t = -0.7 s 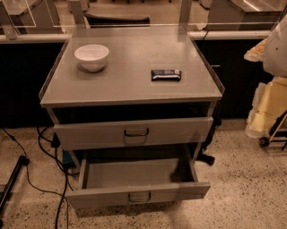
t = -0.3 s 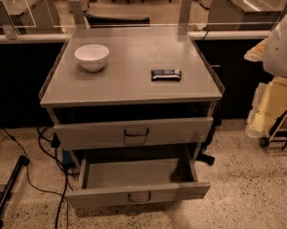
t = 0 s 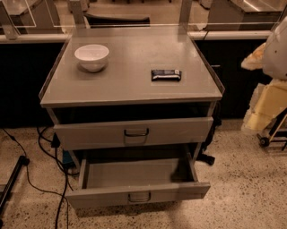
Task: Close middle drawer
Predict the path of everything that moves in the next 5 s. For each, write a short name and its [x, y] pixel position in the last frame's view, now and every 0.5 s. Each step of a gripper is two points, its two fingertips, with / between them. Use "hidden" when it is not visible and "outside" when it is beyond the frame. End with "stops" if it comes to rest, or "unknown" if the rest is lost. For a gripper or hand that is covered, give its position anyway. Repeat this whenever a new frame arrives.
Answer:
robot gripper: [242, 65]/[245, 131] [233, 101]/[233, 129] [226, 124]/[225, 137] [221, 141]/[221, 150] [216, 158]/[216, 163] [212, 176]/[213, 182] [208, 191]/[208, 195] [203, 199]/[204, 202] [197, 203]/[198, 206] [189, 207]/[190, 212] [186, 209]/[187, 214]

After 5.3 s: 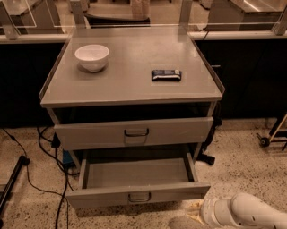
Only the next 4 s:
gray drawer with black handle: [137, 178] [137, 178] [137, 178] [137, 174] [137, 170] [136, 163] [136, 157] [136, 153] [135, 152]
robot gripper: [186, 209]/[187, 214] [181, 204]/[182, 208] [176, 199]/[176, 203] [173, 193]/[173, 196] [170, 187]/[170, 190] [167, 180]/[167, 183] [165, 173]/[165, 176] [163, 168]/[163, 171] [163, 167]/[163, 170]

